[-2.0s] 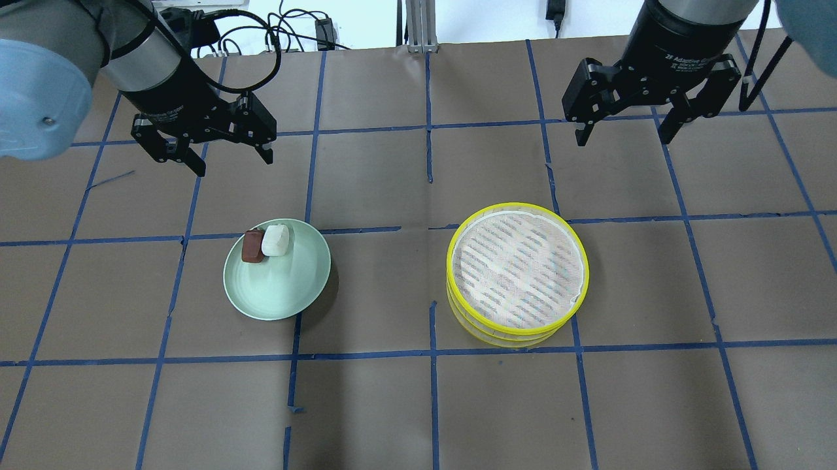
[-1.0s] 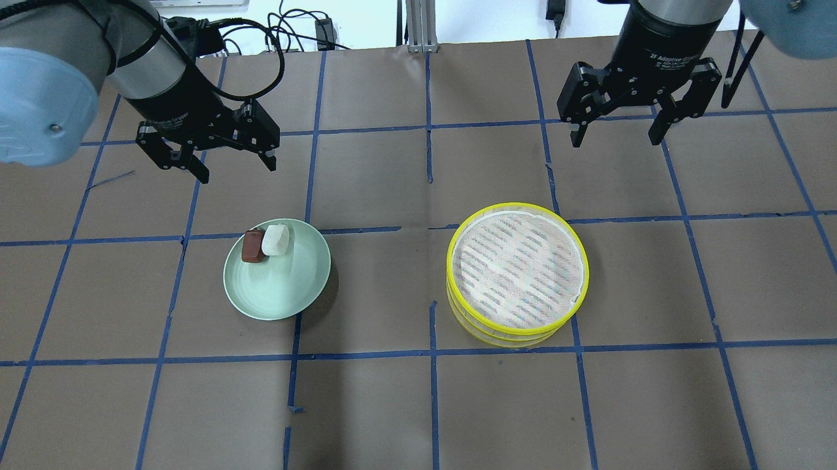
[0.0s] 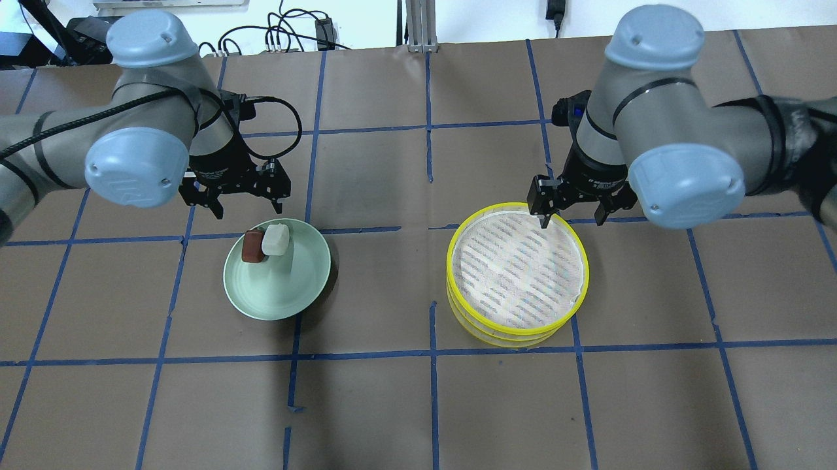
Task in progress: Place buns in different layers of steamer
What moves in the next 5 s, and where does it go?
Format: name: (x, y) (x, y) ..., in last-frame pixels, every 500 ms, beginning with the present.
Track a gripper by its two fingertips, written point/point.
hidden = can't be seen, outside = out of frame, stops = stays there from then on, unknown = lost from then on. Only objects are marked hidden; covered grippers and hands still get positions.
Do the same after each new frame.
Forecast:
white bun: (276, 240) (276, 240) (276, 240) (276, 240) (276, 240) (278, 240) (279, 241) (275, 235) (270, 219) (369, 217) (484, 230)
yellow steamer layer with smooth white liner: (517, 270) (516, 270) (516, 270) (513, 270) (511, 263) (517, 255) (573, 248) (625, 251) (652, 253) (657, 256) (659, 257)
robot's left gripper: (224, 217)/(278, 212) (246, 222)/(293, 217) (255, 237)/(300, 232) (252, 231)/(298, 226) (259, 233)/(304, 229) (273, 236)/(303, 233) (276, 238)/(283, 237) (274, 231)/(276, 231) (267, 212)/(268, 212) (359, 210)/(360, 209) (484, 219)/(485, 218)
robot's right gripper: (544, 223)/(595, 221) (549, 239)/(594, 236) (557, 244)/(593, 241) (569, 249)/(580, 248) (573, 249)/(578, 248) (579, 242)/(584, 242) (638, 232)/(643, 231) (697, 229)/(702, 227) (713, 223)/(718, 221) stops

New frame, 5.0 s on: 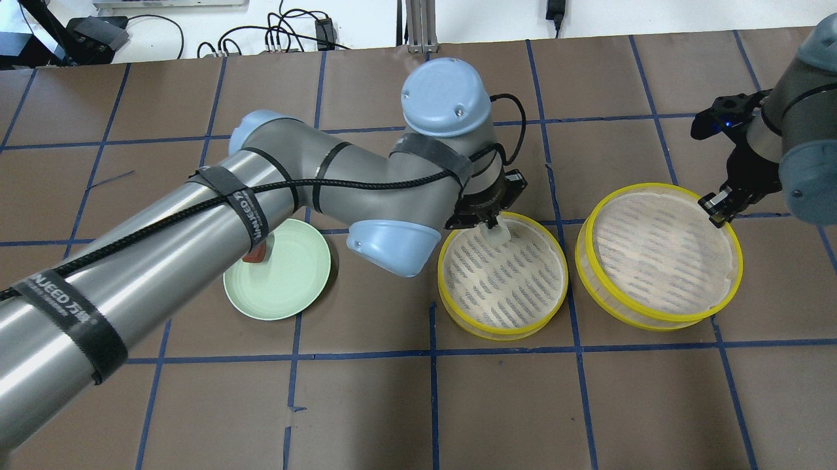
white bun: (494, 231) (480, 268) (472, 278) (472, 278) hidden hidden hidden hidden hidden hidden hidden
brown bun: (254, 245) hidden (254, 245) (254, 245) (254, 245) (254, 245) (254, 246) (255, 245) (267, 222) (345, 201) (408, 196)
yellow steamer layer with smooth white liner: (659, 257) (659, 255) (651, 253) (572, 249) (512, 256) (506, 260) stops
robot's left gripper: (488, 222)/(489, 221) (496, 243)/(513, 234) (396, 214)/(447, 201) (266, 208)/(317, 206) (237, 233)/(286, 233) (236, 243)/(284, 244) (231, 243)/(278, 243) (247, 248)/(265, 248) (254, 225)/(260, 225) (349, 197)/(354, 196) (407, 193)/(412, 191)
robot's right gripper: (717, 222)/(721, 220) (717, 220)/(721, 218) (709, 220)/(713, 217) (629, 216)/(634, 214) (569, 226)/(573, 224) (562, 230)/(567, 228) stops

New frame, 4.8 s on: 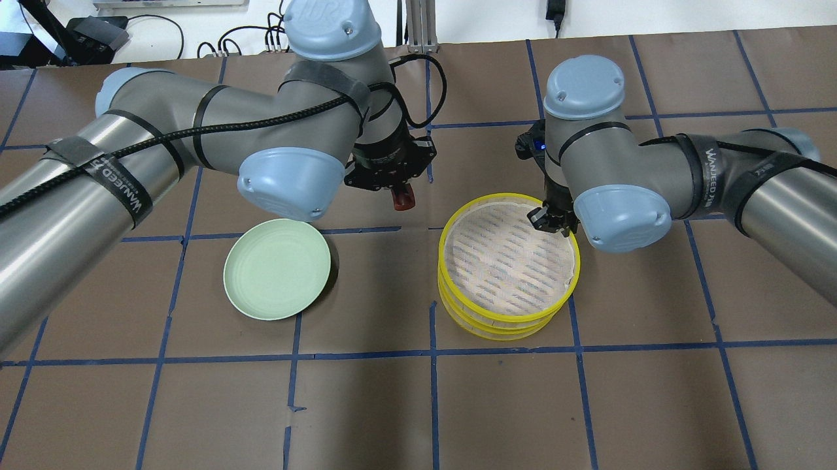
brown bun: (402, 195) (413, 198) (415, 201) (457, 212) (498, 213) (505, 231) (488, 257) stops
robot's left gripper: (396, 192)/(400, 191) (410, 194)/(414, 192) (412, 198)/(416, 196) (453, 209)/(457, 207) (487, 223)/(504, 212) (472, 224)/(522, 199) (430, 205)/(484, 187) (285, 159)/(342, 153) (167, 157)/(230, 147) (159, 159)/(224, 147) (166, 163)/(230, 151)
robot's right gripper: (566, 231)/(570, 229) (567, 235)/(573, 232) (568, 236)/(575, 233) (558, 207)/(598, 194) (605, 171)/(663, 163) (621, 156)/(690, 148) (633, 156)/(703, 149) (597, 151)/(668, 148) (564, 142)/(635, 140) stops

